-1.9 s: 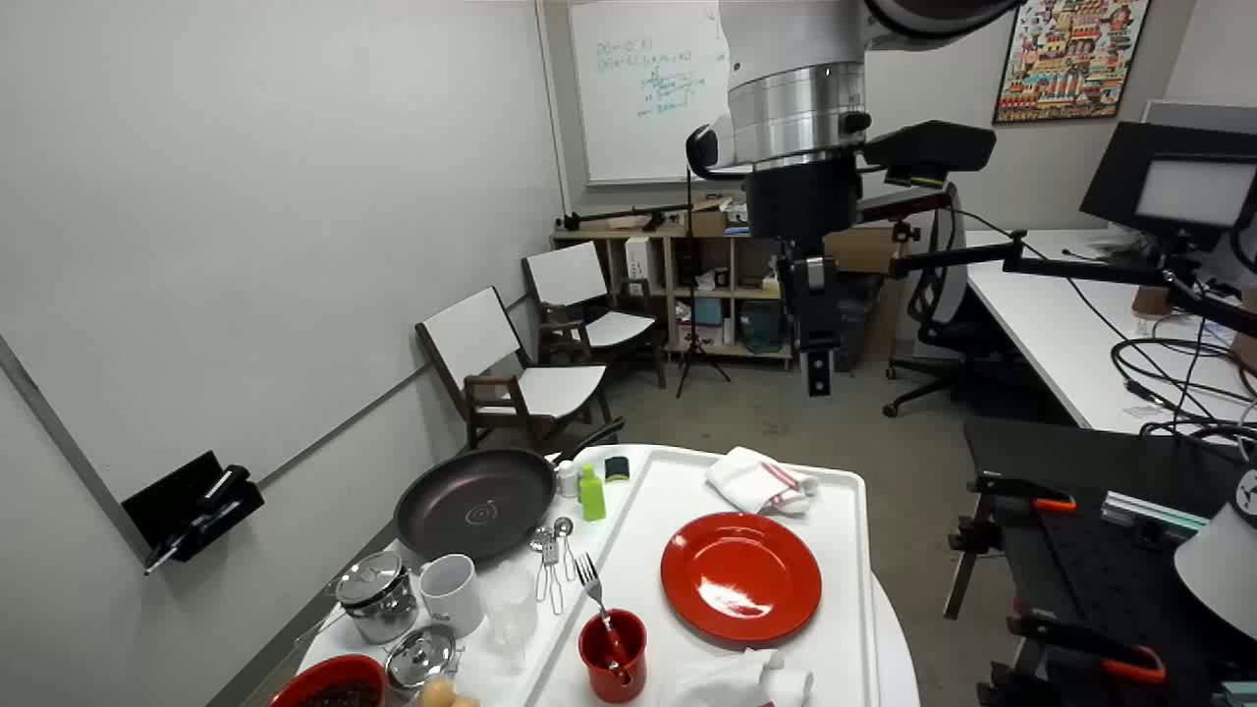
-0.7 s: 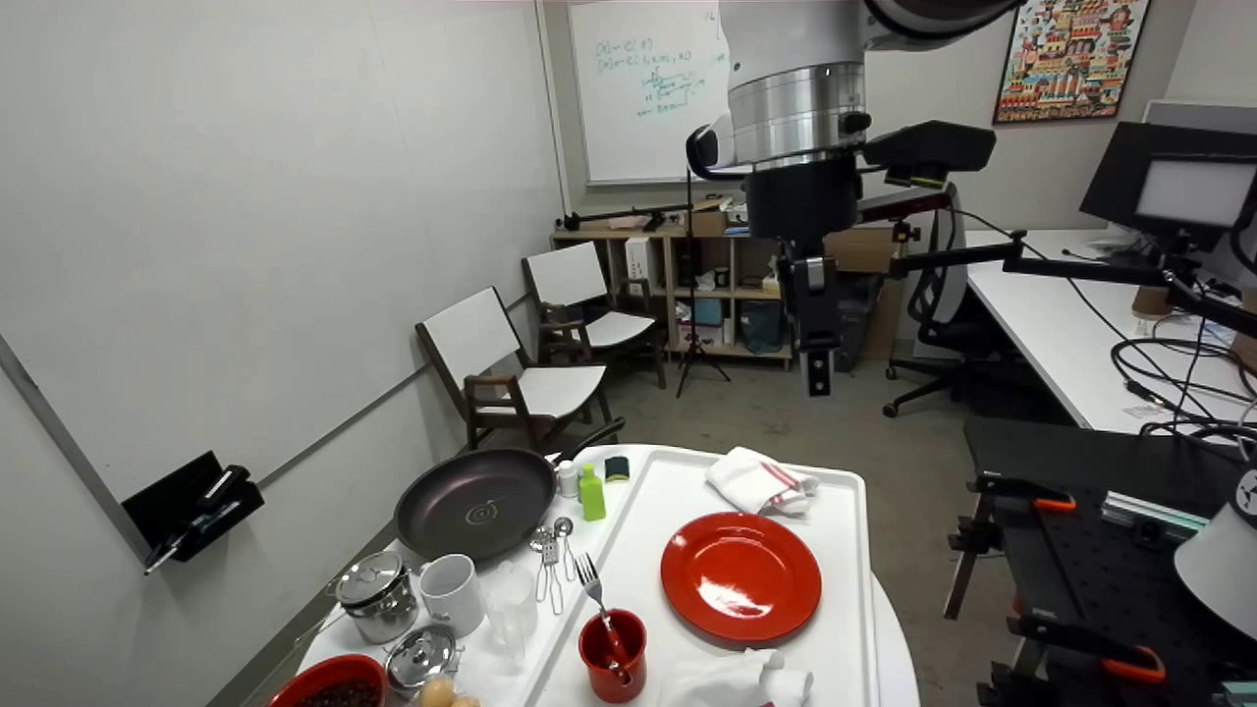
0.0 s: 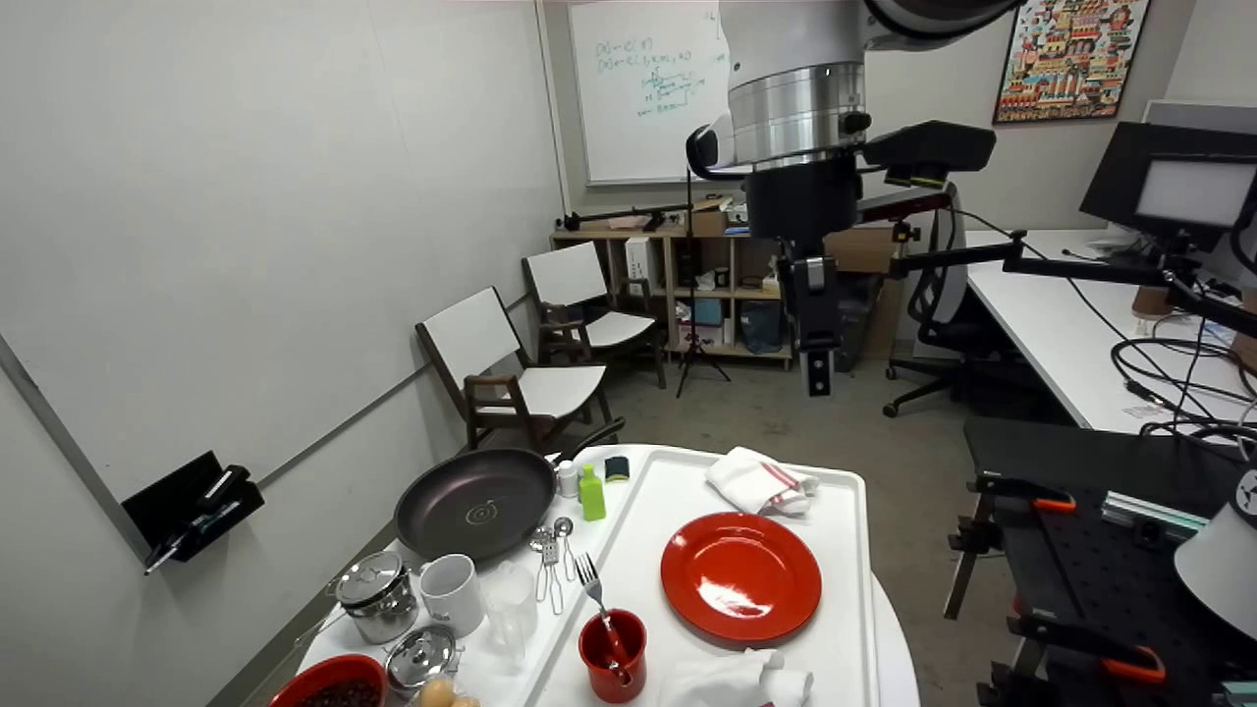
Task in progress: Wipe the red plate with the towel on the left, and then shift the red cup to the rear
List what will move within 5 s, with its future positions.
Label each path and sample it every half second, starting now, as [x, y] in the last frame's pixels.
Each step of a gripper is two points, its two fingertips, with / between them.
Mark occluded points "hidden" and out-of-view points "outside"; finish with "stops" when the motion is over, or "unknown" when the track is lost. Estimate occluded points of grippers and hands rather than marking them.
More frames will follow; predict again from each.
gripper: [801, 357]/[813, 397] [800, 357]/[812, 396] [757, 376]/[757, 418] [722, 419]/[720, 466] [730, 475]/[739, 526] [724, 515]/[745, 570] [702, 546]/[724, 603] [690, 550]/[709, 606] [691, 550]/[710, 606] [691, 550]/[711, 606] [701, 572]/[722, 629]

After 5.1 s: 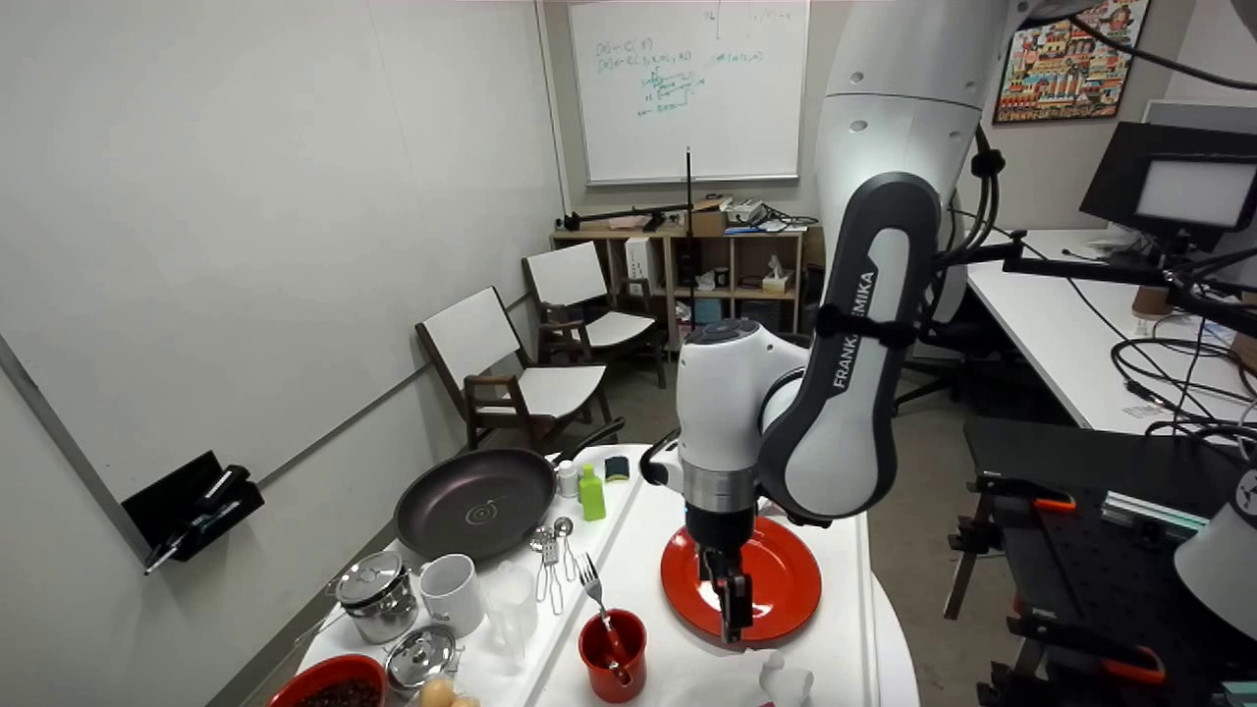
white towel with red stripes: [738, 691] [738, 691] [738, 691] [738, 691] [738, 691] [738, 693] [736, 692] [730, 690] [720, 668] [703, 613] [718, 573]
gripper: [704, 578]/[727, 635] [728, 614]/[755, 673] [744, 624]/[774, 683] [750, 629]/[781, 686] [741, 646]/[775, 705] [730, 654]/outside [734, 667]/[751, 698] [736, 680]/[738, 683] [726, 656]/[728, 660] [701, 575]/[702, 579] [729, 536]/[730, 539]

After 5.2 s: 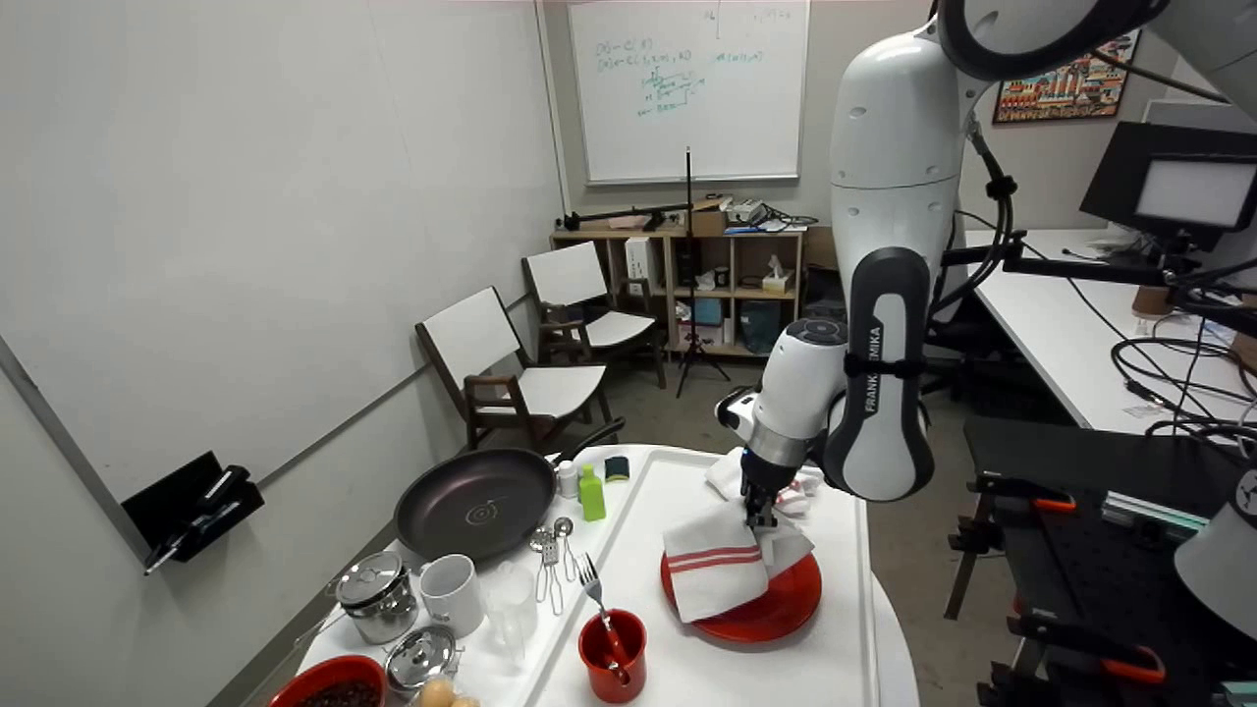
white towel with red stripes: [731, 560] [740, 563] [740, 586] [728, 588] [718, 578] [713, 562] [713, 581] [711, 590] [708, 569] [712, 575] [711, 589]
red plate: [740, 577] [740, 577] [740, 577] [734, 577] [728, 574] [723, 567] [722, 582] [720, 591] [717, 580] [719, 581] [721, 594]
gripper: [740, 528]/[741, 531] [750, 538]/[751, 541] [742, 576]/[743, 578] [732, 597]/[732, 600] [710, 570]/[710, 573] [720, 538]/[719, 540] [720, 577]/[720, 580] [720, 615]/[720, 618] [717, 541]/[716, 543] [718, 567]/[718, 570] [719, 600]/[719, 602]

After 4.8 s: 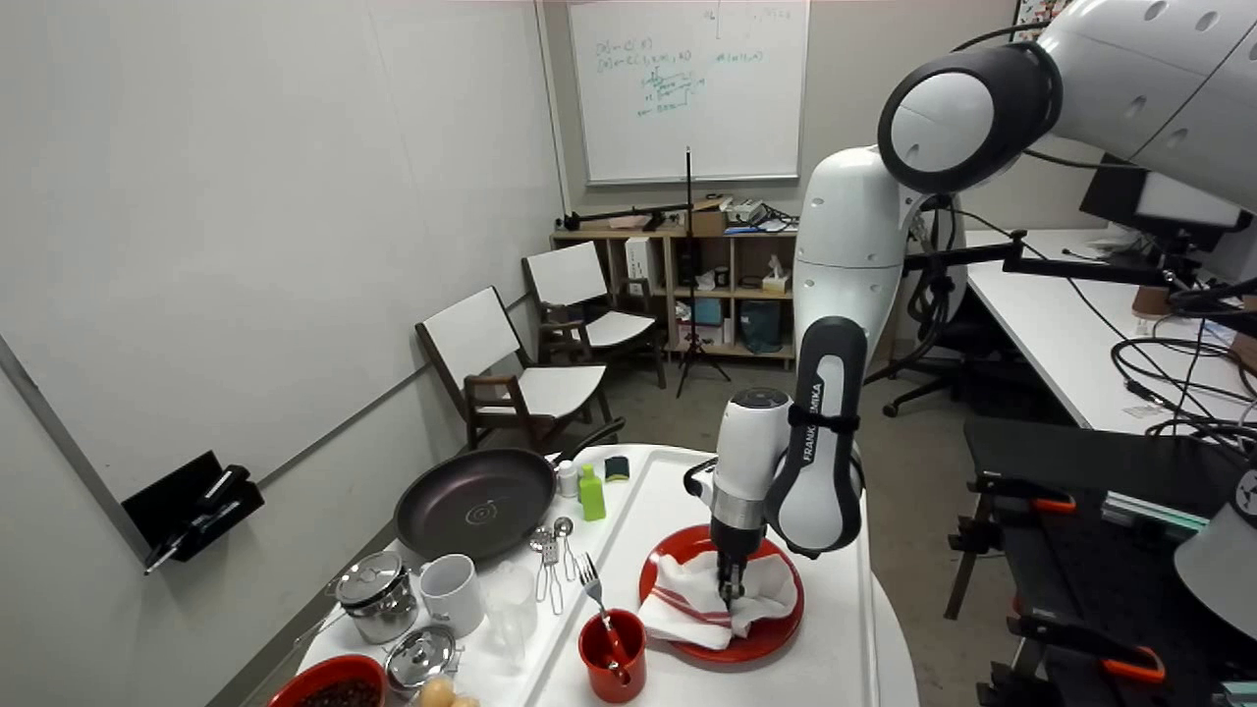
white towel with red stripes: [715, 599] [706, 575] [693, 548] [682, 514] [679, 465] [684, 455] [687, 463] [690, 471] [691, 476] stops
gripper: [721, 602]/[721, 605] [716, 560]/[716, 562] [714, 537]/[713, 539] [686, 495]/[686, 497] [679, 448]/[678, 450] [684, 437]/[682, 438] [689, 436]/[688, 436] [691, 451]/[689, 452] [694, 450]/[685, 455] [698, 442]/[671, 455] [677, 431]/[646, 445]

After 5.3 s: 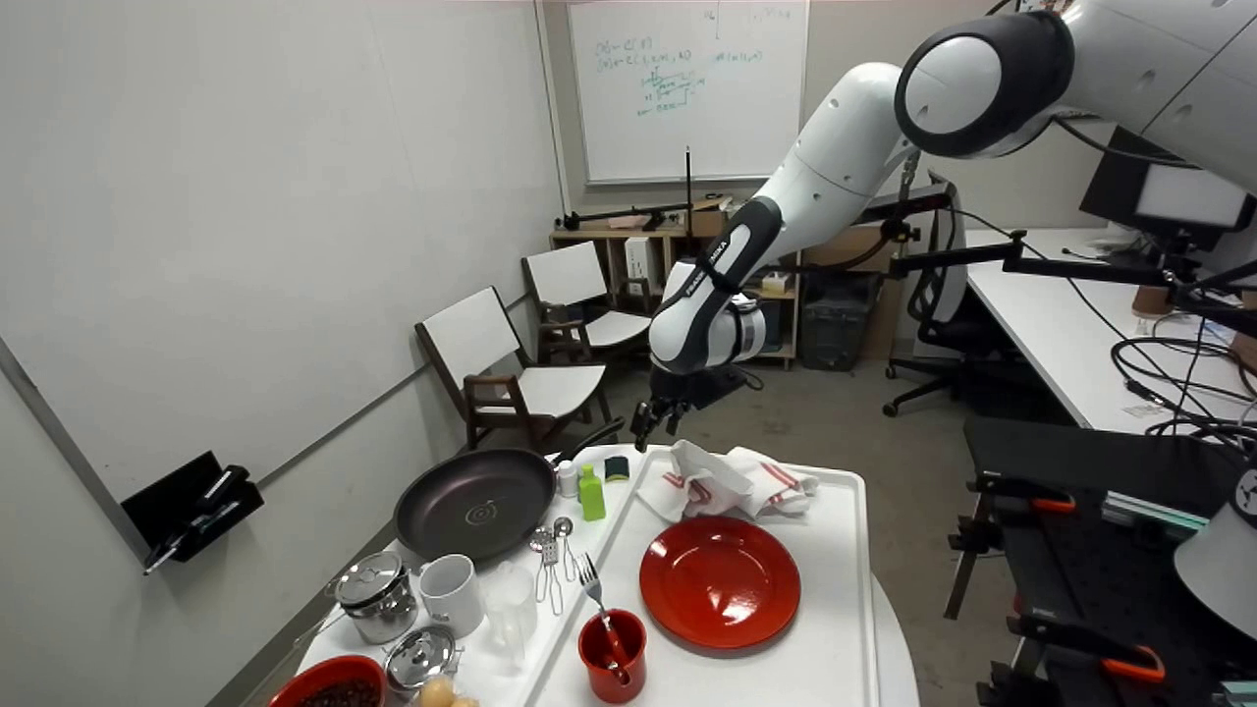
gripper: [670, 433]/[642, 450] [674, 453]/[652, 477] [690, 474]/[678, 507] [704, 508]/[703, 551] [719, 542]/[727, 593] [720, 589]/[735, 649] [709, 606]/[720, 671] [702, 600]/[712, 666] [696, 620]/[704, 689] [682, 610]/[691, 674] [674, 573]/[698, 629]

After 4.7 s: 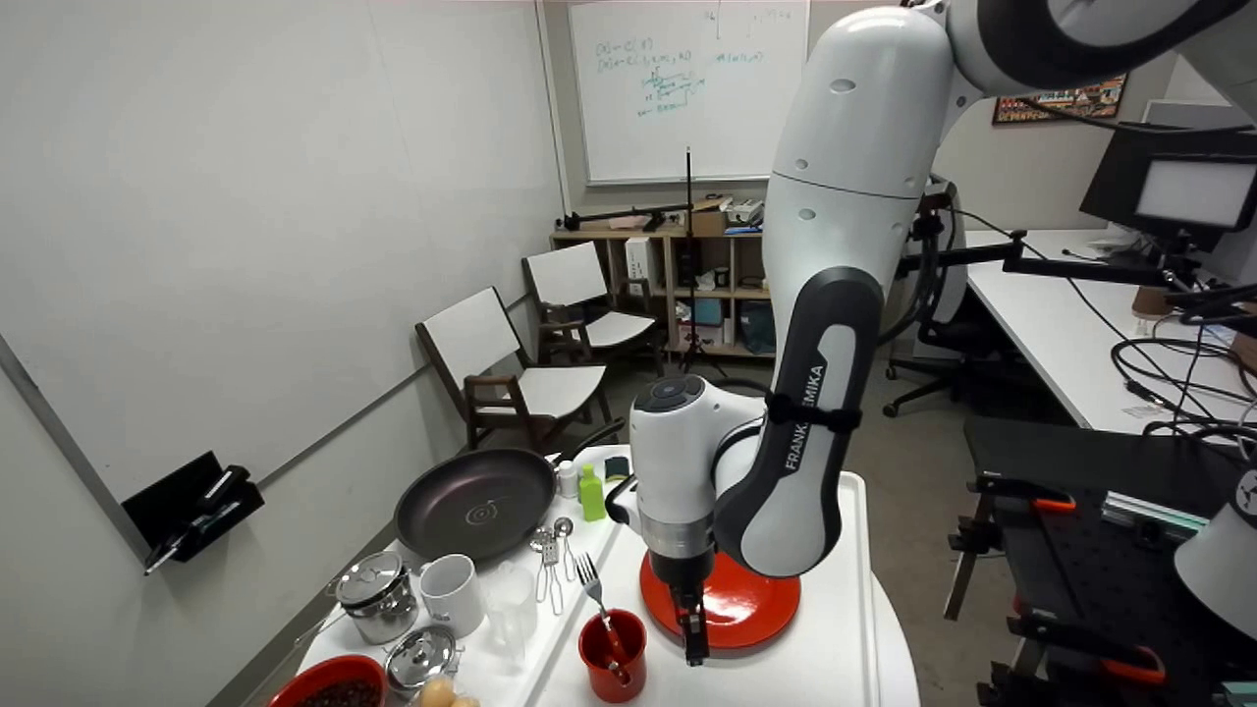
gripper: [680, 597]/[693, 659] [669, 562]/[698, 615] [645, 530]/[686, 572] [618, 526]/[669, 556] [616, 562]/[674, 582] [619, 588]/[681, 599] [613, 606]/[675, 612] [607, 620]/[668, 622] [604, 635]/[665, 634] [616, 643]/[654, 642] [630, 645]/[642, 644]

